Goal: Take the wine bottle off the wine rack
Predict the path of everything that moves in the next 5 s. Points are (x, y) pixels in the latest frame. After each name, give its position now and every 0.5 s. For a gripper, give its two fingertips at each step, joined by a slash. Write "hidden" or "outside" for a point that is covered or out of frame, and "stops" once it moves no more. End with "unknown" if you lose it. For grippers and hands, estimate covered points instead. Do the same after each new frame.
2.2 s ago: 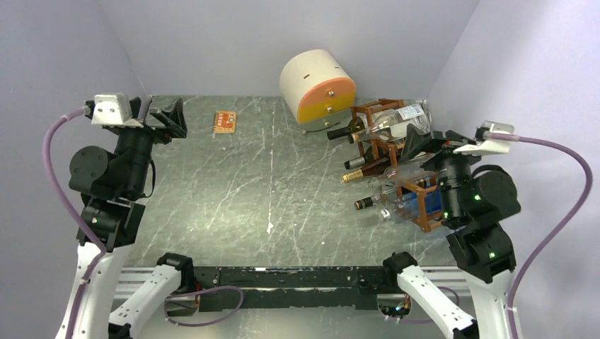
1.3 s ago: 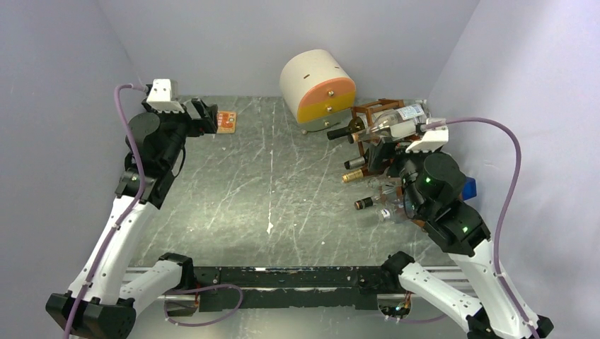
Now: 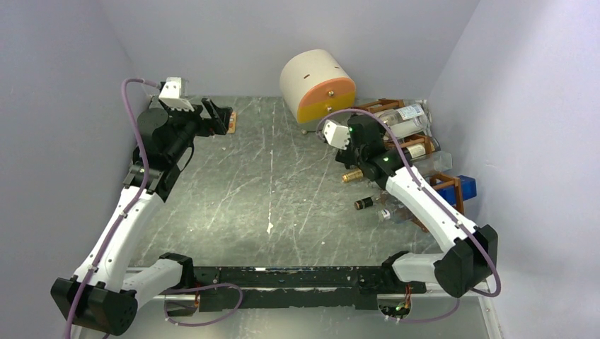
clear bottle with black cap: (396, 123) (396, 123) (396, 123) (397, 123) (399, 123) (402, 122) (406, 119) (407, 114) hidden hidden (291, 128)
robot's left gripper: (204, 107)/(231, 108) (202, 107)/(230, 109) (199, 107)/(228, 107) (198, 106)/(227, 107) (199, 107)/(227, 108) (200, 108)/(228, 108) (201, 109)/(229, 109) (201, 110)/(229, 110) (202, 110)/(230, 110) (200, 111)/(228, 110) (183, 112)/(213, 107)
robot's right gripper: (364, 150)/(375, 125) (364, 144)/(369, 120) (365, 140)/(368, 118) (362, 131)/(363, 120) (367, 124)/(370, 115) (373, 118)/(379, 110) (376, 113)/(385, 105) (375, 104)/(385, 98) (380, 89)/(391, 84) (342, 75)/(354, 69) (274, 94)/(284, 88)

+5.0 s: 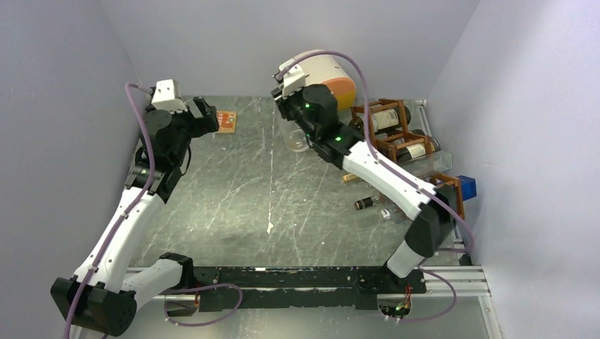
clear bottle with black cap: (293, 127) (263, 132) stops
robot's left gripper: (184, 112)/(214, 107) (169, 114)/(200, 106) (169, 114)/(200, 106) (171, 113)/(201, 106) (178, 111)/(208, 107) (190, 103)/(220, 101) (188, 89)/(218, 88) (185, 94)/(215, 95) stops
robot's right gripper: (277, 94)/(286, 88) (250, 105)/(258, 101) (248, 105)/(256, 101) (238, 94)/(264, 84) (274, 115)/(301, 97) (325, 165)/(352, 141) (363, 193)/(379, 162) (378, 197)/(381, 166) (381, 196)/(380, 169) (381, 187)/(381, 168) (380, 179)/(380, 170)

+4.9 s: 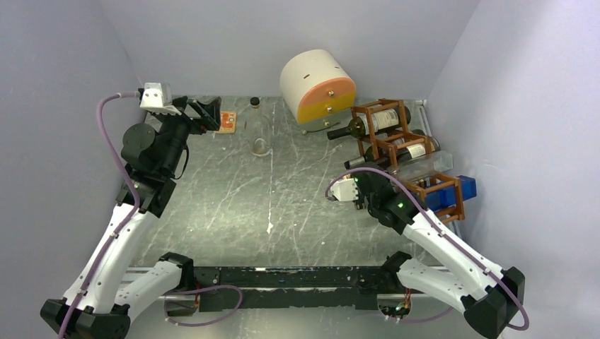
plain clear glass bottle: (413, 169) (416, 169) (418, 168) hidden hidden (325, 126) (290, 138) stops
robot's right gripper: (380, 179)/(380, 170) (385, 174)/(387, 165) (391, 158)/(398, 149) (399, 134)/(409, 128) (394, 99)/(406, 93) (308, 100)/(316, 93) (280, 109)/(287, 105) (276, 113)/(284, 110) (276, 113)/(283, 110) (269, 115)/(295, 104) (323, 127)/(355, 113)

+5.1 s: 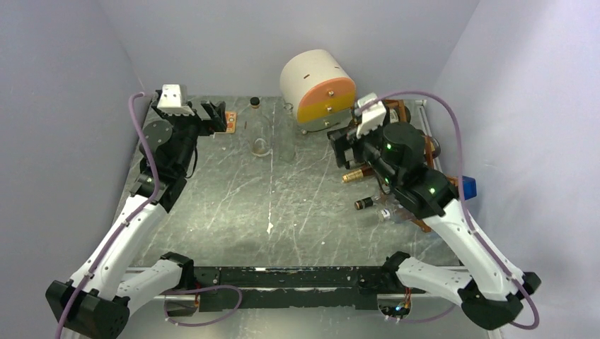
blue square bottle: (432, 199) (432, 199) (432, 199) (432, 199) (432, 199) (432, 199) (431, 199) (427, 201) (415, 205) (402, 208) (389, 210)
robot's right gripper: (331, 140)/(362, 123) (372, 203)/(389, 173) (389, 230)/(390, 198) (400, 230)/(398, 200) (404, 221)/(400, 192) (404, 216)/(400, 197) (403, 217)/(399, 197) (396, 216)/(393, 197) (388, 220)/(382, 201) (362, 224)/(358, 205) (352, 225)/(349, 205)

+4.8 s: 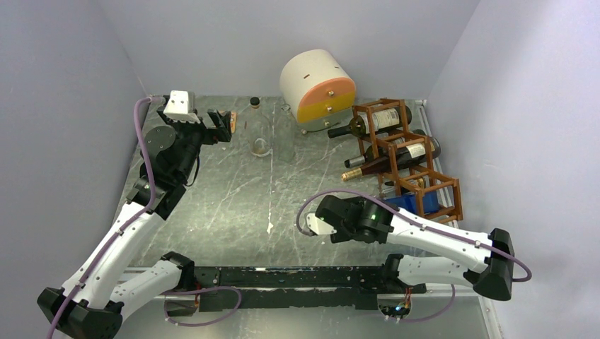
blue square bottle: (395, 210) (381, 211) hidden hidden hidden (266, 166) (236, 144) (225, 130) stops
robot's left gripper: (198, 110)/(229, 112) (198, 110)/(229, 112) (199, 110)/(230, 112) (199, 110)/(231, 112) (199, 110)/(231, 113) (184, 109)/(217, 109) (159, 110)/(194, 105) (156, 114)/(191, 106) (157, 113)/(191, 107) (152, 114)/(187, 107) (159, 113)/(194, 107)
robot's right gripper: (356, 223)/(353, 203) (344, 226)/(341, 206) (331, 226)/(330, 205) (323, 229)/(324, 207) (302, 213)/(309, 191) (258, 162)/(272, 147) (220, 129)/(236, 118) (211, 122)/(227, 112) (209, 121)/(230, 109) (226, 116)/(254, 99) (308, 169)/(337, 153)

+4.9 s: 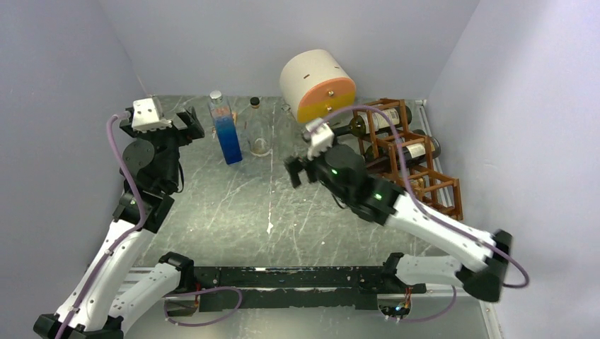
wine bottle with gold foil neck: (397, 159) (397, 159) (397, 159) (397, 159) (397, 159) (397, 159) (398, 159) (398, 158) (395, 160) (388, 164) (380, 168)
robot's left gripper: (156, 113)/(191, 107) (166, 114)/(200, 108) (164, 113)/(199, 108) (173, 111)/(206, 109) stops
robot's right gripper: (285, 162)/(313, 145) (339, 179)/(370, 164) (354, 193)/(374, 169) (355, 187)/(366, 162) (358, 188)/(364, 162) (362, 178)/(366, 153) (362, 172)/(364, 152) (364, 165)/(364, 156) (361, 170)/(360, 161) (356, 176)/(355, 167) (350, 178)/(348, 169)

